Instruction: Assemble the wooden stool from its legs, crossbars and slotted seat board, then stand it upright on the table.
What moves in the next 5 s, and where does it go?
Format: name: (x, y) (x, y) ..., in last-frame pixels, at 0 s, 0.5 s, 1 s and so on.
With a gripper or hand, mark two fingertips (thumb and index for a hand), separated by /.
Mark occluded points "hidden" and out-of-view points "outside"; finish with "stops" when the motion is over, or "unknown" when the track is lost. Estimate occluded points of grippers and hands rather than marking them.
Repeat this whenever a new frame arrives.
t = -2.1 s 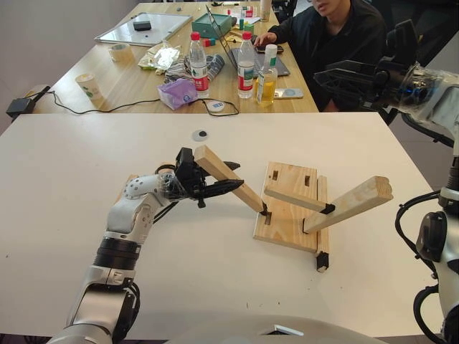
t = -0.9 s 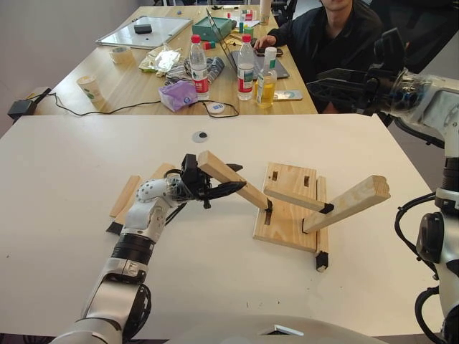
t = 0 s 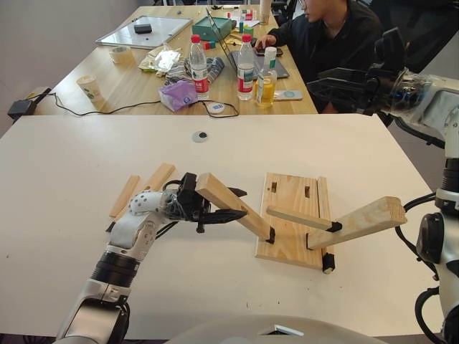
slotted wooden seat board: (290, 219) (293, 218) (291, 218) (291, 218) (293, 217) (298, 216) (300, 215) stops
wooden leg with black tip: (235, 208) (245, 206) (257, 201) (261, 199) (268, 197) (275, 193) (282, 201) (287, 206) (286, 203) stops
wooden leg with black tip: (356, 222) (361, 221) (358, 220) (358, 220) (362, 217) (367, 210) (371, 210) (376, 212) (377, 210) (375, 206) (374, 206)
wooden crossbar with black tip: (304, 219) (307, 217) (305, 216) (305, 216) (308, 214) (316, 209) (320, 213) (324, 216) (325, 214) (324, 211) (323, 210)
wooden leg with black tip: (326, 225) (328, 224) (326, 224) (326, 224) (328, 225) (333, 225) (336, 226) stops
left gripper: (247, 193)/(247, 213) (262, 195)/(260, 217) (274, 192)/(271, 214) (278, 193)/(274, 214) (284, 192)/(281, 212) (289, 186)/(290, 203) (294, 193)/(298, 213) (298, 199)/(302, 221) (298, 196)/(302, 217) (297, 193)/(301, 213) (297, 192)/(301, 212)
right gripper: (317, 74)/(306, 85) (318, 82)/(306, 94) (325, 85)/(312, 97) (328, 89)/(313, 100) (333, 97)/(318, 107) (341, 111)/(324, 119) (349, 113)/(333, 120) (356, 115)/(341, 119) (360, 123)/(345, 126) (323, 58)/(304, 76) (276, 60)/(266, 72)

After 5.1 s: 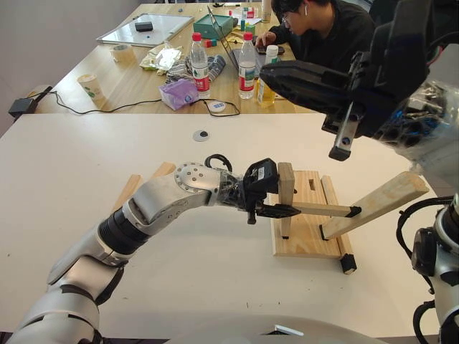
slotted wooden seat board: (301, 214) (301, 214) (302, 214) (302, 215) (296, 219) (295, 220) (291, 225) (287, 231) (280, 227) (269, 212) (261, 204)
wooden leg with black tip: (285, 199) (285, 199) (287, 201) (289, 208) (292, 218) (292, 222) (284, 230) (275, 238) (262, 233) (242, 209) (230, 195)
wooden leg with black tip: (374, 206) (374, 206) (375, 206) (378, 208) (376, 210) (377, 212) (373, 220) (369, 228) (357, 225) (332, 207) (316, 196)
wooden crossbar with black tip: (323, 210) (323, 209) (324, 211) (327, 215) (329, 220) (329, 222) (323, 230) (317, 238) (305, 234) (284, 215) (270, 203)
left gripper: (297, 192)/(301, 212) (296, 191)/(300, 211) (298, 194)/(302, 214) (294, 206)/(298, 228) (257, 235)/(261, 260) (222, 231)/(231, 254) (230, 226)/(240, 248) (239, 221)/(250, 242) (238, 205)/(250, 223) (224, 172)/(235, 185) (193, 173)/(206, 187)
right gripper: (266, 65)/(259, 74) (301, 186)/(298, 188) (298, 90)/(293, 95) (313, 204)/(310, 208) (361, 125)/(358, 129) (410, 107)/(407, 111) (370, 146)/(368, 150) (331, 185)/(328, 188) (306, 202)/(303, 205) (302, 184)/(299, 187) (341, 189)/(338, 192)

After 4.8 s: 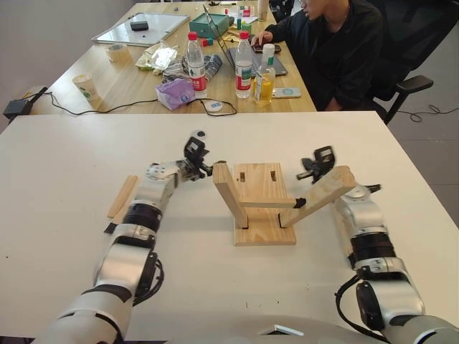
slotted wooden seat board: (262, 203) (261, 204) (260, 204) (257, 203) (257, 204) (253, 208) (253, 203) (255, 193) stops
wooden leg with black tip: (230, 195) (229, 195) (228, 195) (224, 193) (224, 195) (224, 202) (222, 193) (219, 177) stops
wooden leg with black tip: (317, 196) (314, 196) (314, 196) (309, 194) (309, 194) (306, 195) (303, 191) (299, 186) stops
wooden crossbar with black tip: (271, 203) (270, 203) (269, 202) (264, 201) (264, 201) (263, 206) (261, 199) (257, 188) stops
left gripper: (215, 153)/(227, 163) (178, 193)/(192, 214) (212, 195)/(220, 227) (214, 172)/(220, 205) (188, 67)/(201, 98) (228, 165)/(236, 194) (228, 128)/(234, 166) (209, 43)/(216, 86) (227, 123)/(229, 130) (219, 106)/(220, 111) (194, 103)/(198, 114)
right gripper: (300, 174)/(297, 177) (372, 204)/(369, 206) (325, 202)/(322, 204) (320, 178)/(318, 182) (368, 85)/(364, 89) (325, 132)/(321, 135) (332, 108)/(327, 113) (364, 52)/(358, 58) (356, 51)/(350, 56) (359, 77)/(353, 83) (344, 141)/(338, 150)
hand on the left: (258, 42)/(251, 45) (257, 50)/(250, 53) (258, 49)/(250, 51) (258, 47)/(251, 50) (257, 43)/(250, 46) (257, 49)/(250, 52) (256, 42)/(249, 43) (254, 31)/(247, 30) (252, 42)/(245, 39) (256, 48)/(250, 45) (257, 44)/(250, 43)

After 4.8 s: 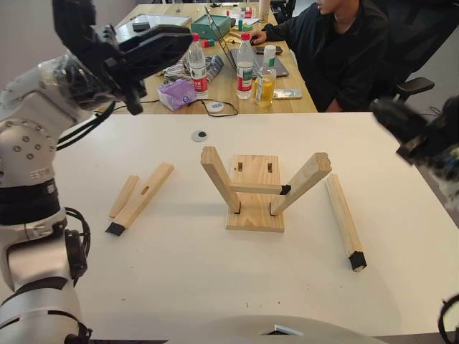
slotted wooden seat board: (255, 192) (255, 192) (251, 196) (248, 199) (248, 199) (243, 200) (223, 206) (221, 211) (238, 211) (248, 211) (248, 211)
wooden leg with black tip: (220, 179) (220, 179) (209, 172) (197, 164) (197, 164) (198, 158) (202, 135) (209, 137) (246, 137) (268, 138) (268, 138)
wooden leg with black tip: (301, 183) (300, 183) (278, 192) (255, 200) (256, 200) (238, 195) (163, 176) (159, 173) (188, 158) (205, 149) (205, 149)
wooden crossbar with black tip: (260, 188) (259, 188) (242, 187) (225, 186) (225, 186) (218, 181) (187, 160) (188, 160) (219, 154) (237, 150) (237, 150)
wooden leg with black tip: (344, 222) (344, 222) (344, 222) (344, 222) (344, 222) (344, 222) (345, 222) (345, 222) (353, 224) (357, 225) (357, 225)
left gripper: (191, 31)/(193, 38) (199, 212)/(204, 227) (191, 194)/(196, 209) (182, 176)/(188, 190) (201, 201)/(202, 217) (208, 212)/(208, 230) (177, 177)/(180, 195) (166, 190)/(166, 207) (190, 188)/(191, 204) (178, 161)/(184, 177) (127, 136)/(141, 145)
right gripper: (375, 100)/(371, 106) (298, 201)/(288, 216) (273, 213)/(265, 231) (247, 225)/(242, 245) (273, 198)/(269, 208) (289, 185)/(285, 190) (273, 207)/(269, 224) (300, 161)/(291, 175) (311, 158)/(299, 171) (363, 147)/(344, 158) (378, 189)/(353, 197)
hand on the left: (255, 43)/(248, 40) (260, 46)/(254, 47) (260, 46)/(254, 48) (259, 47)/(253, 49) (260, 47)/(254, 50) (261, 47)/(255, 49) (261, 42)/(255, 44) (258, 42)/(251, 45) (259, 43)/(252, 45) stops

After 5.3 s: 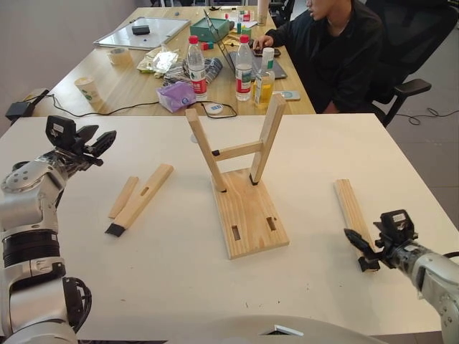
wooden leg with black tip: (357, 225) (357, 225) (357, 225) (336, 212) (314, 198) (306, 193) stops
plain short wooden crossbar: (124, 196) (124, 196) (124, 196) (124, 196) (124, 196) (124, 196) (123, 197) hidden hidden hidden (295, 24)
left gripper: (99, 126)/(116, 131) (106, 125)/(123, 130) (106, 121)/(123, 128) (110, 121)/(127, 127) (114, 120)/(131, 126) (112, 148)/(128, 154) (116, 188)/(128, 191) outside outside outside (257, 0)/(278, 14)
right gripper: (373, 223)/(344, 229) (374, 249)/(345, 249) (374, 246)/(353, 245) (353, 226)/(338, 224) (331, 206)/(324, 204) (336, 190)/(332, 187) outside outside outside outside (331, 3)/(315, 4)

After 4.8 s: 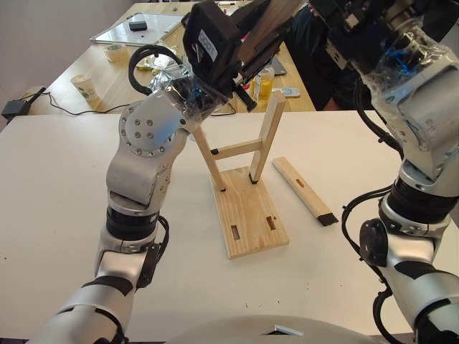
wooden leg with black tip: (306, 193) (306, 193) (306, 193) (306, 193) (306, 193) (310, 193) (315, 195) (321, 205) (318, 204) (318, 207) (320, 209)
plain short wooden crossbar: (274, 19) (327, 30) (380, 42) (339, 135) (314, 163) (315, 169) (320, 174) (324, 185) (321, 184) (328, 186) (329, 189)
left gripper: (276, 0)/(295, 17) (229, 0)/(254, 9) (182, 0)/(213, 2) (146, 0)/(178, 0) (143, 0)/(175, 1) (148, 2)/(179, 7) (211, 32)/(235, 49) (309, 132)/(319, 140) (314, 120)/(320, 121) (304, 112)/(309, 113) (300, 102)/(305, 104)
right gripper: (316, 0)/(300, 0) (355, 7)/(339, 10) (394, 14)/(378, 20) (343, 117)/(332, 120) (315, 148)/(307, 150) (316, 154)/(308, 156) (319, 160)/(311, 163) (317, 172)/(312, 177) (316, 171)/(310, 176) (322, 193)/(313, 196) (333, 194)/(319, 205)
hand on the left: outside outside (258, 43)/(252, 45) (259, 42)/(253, 45) (270, 26)/(269, 19) (293, 11)/(294, 6) (308, 3)/(309, 0) outside (293, 2)/(297, 0) (315, 6)/(321, 0) (327, 8)/(330, 0)

